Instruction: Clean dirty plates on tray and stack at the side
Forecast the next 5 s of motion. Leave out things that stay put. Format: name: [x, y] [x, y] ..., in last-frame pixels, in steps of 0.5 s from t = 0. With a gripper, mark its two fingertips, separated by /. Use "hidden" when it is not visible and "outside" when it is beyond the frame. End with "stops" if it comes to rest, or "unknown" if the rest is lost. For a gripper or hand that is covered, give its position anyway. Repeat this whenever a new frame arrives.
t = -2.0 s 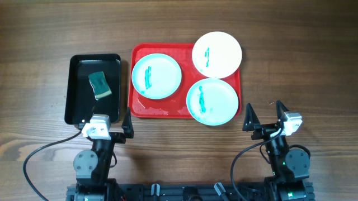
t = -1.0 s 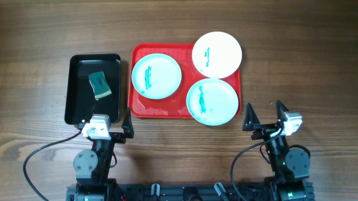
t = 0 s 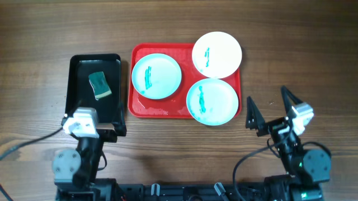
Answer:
robot's left gripper: [84, 100]/[119, 102] [84, 83]/[118, 82] [105, 80]/[133, 77] [78, 84]/[103, 67] [82, 88]/[106, 72] [81, 88]/[106, 72] [82, 88]/[105, 73] [82, 87]/[105, 73] [89, 82]/[104, 73] [99, 85]/[106, 81] [101, 85]/[102, 85]
robot's right gripper: [250, 97]/[282, 87] [231, 65]/[258, 55] [216, 60]/[238, 58] [186, 66]/[200, 65] [172, 70]/[183, 69] [179, 70]/[184, 69] [181, 72]/[181, 72] stops

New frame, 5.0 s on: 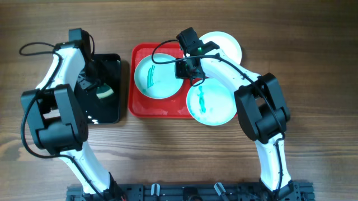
green and yellow sponge: [103, 90] [97, 86] [101, 87] [121, 79] [147, 75] [151, 81] [158, 86] [147, 79] [155, 85] [161, 84] [161, 92]
robot's left gripper: [101, 85]/[102, 85] [96, 79]/[96, 79] [96, 81]/[96, 81] [126, 70]/[126, 70] [150, 69]/[150, 69] [153, 73]/[153, 73] [159, 83]/[159, 83] [152, 69]/[152, 69] [164, 86]/[164, 86] [159, 71]/[159, 71] [164, 87]/[164, 87]

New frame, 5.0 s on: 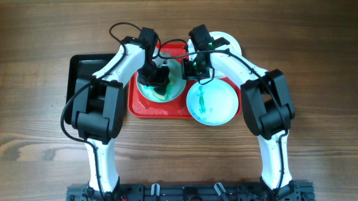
green and yellow sponge: [161, 92] [141, 76] [115, 63] [109, 64] [109, 64] [109, 64] [110, 64] [110, 64] [111, 63] [116, 61] [116, 61]
light green plate: [161, 79] [160, 79] [162, 77] [162, 63] [169, 55] [178, 65] [248, 62] [273, 67] [269, 77] stops
robot's left gripper: [164, 87]/[164, 87] [148, 73]/[148, 73] [111, 54]/[111, 54] [107, 55]/[107, 55] [107, 55]/[107, 55] [107, 55]/[107, 55] [107, 55]/[107, 55] [107, 54]/[107, 54] [107, 54]/[108, 54] [114, 52]/[114, 52] [114, 51]/[114, 51]
robot's right gripper: [184, 78]/[184, 78] [182, 78]/[183, 78] [187, 75]/[187, 75] [181, 58]/[181, 58] [186, 51]/[186, 51] [182, 66]/[182, 66] [286, 48]/[286, 48] [293, 83]/[294, 83] [277, 81]/[284, 86] [231, 96]/[241, 97] [229, 100]/[236, 100]

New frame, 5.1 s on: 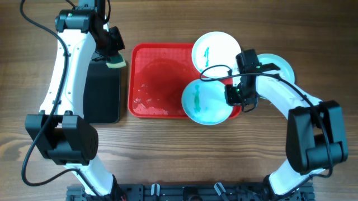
green and yellow sponge: [116, 61] [116, 61] [124, 65] [153, 86] [157, 86] [161, 87] [163, 87] [158, 85] [156, 99] [166, 87] [151, 79]
light blue plate: [208, 102] [181, 99] [167, 87] [165, 86] [164, 86] [164, 86] [164, 86] [164, 86] [165, 90] [164, 88] [162, 88]
robot's left gripper: [114, 51]/[114, 51] [114, 51]/[114, 51] [121, 53]/[122, 53] [155, 79]/[156, 79] [171, 85]/[171, 85] [151, 80]/[151, 80] [163, 91]/[163, 91] [152, 77]/[152, 77] [160, 100]/[160, 100] [168, 83]/[168, 83] [142, 89]/[142, 89]
robot's right gripper: [229, 103]/[232, 102] [201, 86]/[201, 86] [191, 86]/[191, 86] [189, 85]/[189, 85] [190, 86]/[190, 86] [188, 87]/[188, 87] stops

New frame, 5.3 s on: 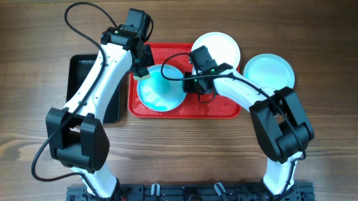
light blue plate: [162, 88] [167, 86] [191, 63] [197, 60] [196, 65] [222, 68] [247, 72] [268, 75] stops
white plate: [216, 55] [216, 55] [216, 55] [216, 55] [216, 55] [216, 55] [216, 55] [216, 55] [213, 59] [201, 79] [190, 86]
robot's right gripper: [183, 87]/[190, 87] [194, 92]/[194, 92] [216, 65]/[216, 65] [213, 64]/[213, 64] [220, 68]/[220, 68] [306, 74]/[306, 74] [287, 85]/[291, 88] [249, 62]/[257, 66] [228, 70]/[232, 72] [221, 90]/[222, 90] [202, 70]/[214, 64]

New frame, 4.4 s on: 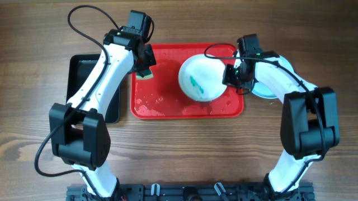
green and yellow sponge: [144, 73] [144, 73] [144, 73] [144, 73] [147, 73] [155, 78] [169, 80] [174, 83] [173, 90] [166, 83] [162, 78]
white plate: [203, 78] [192, 85] [181, 92] [178, 87] [171, 76] [171, 74] [171, 74] [170, 75] stops
robot's left gripper: [142, 64]/[142, 64] [142, 64]/[142, 64] [142, 64]/[142, 64] [142, 64]/[142, 64] [143, 65]/[143, 65] [157, 74]/[157, 74] [183, 83]/[183, 83] [160, 70]/[160, 70] [175, 88]/[176, 88] [169, 69]/[169, 69] [161, 82]/[161, 82]
robot's right gripper: [227, 83]/[227, 83] [202, 72]/[217, 67] [201, 81]/[203, 79] [202, 86]/[202, 86] [193, 78]/[194, 79] stops

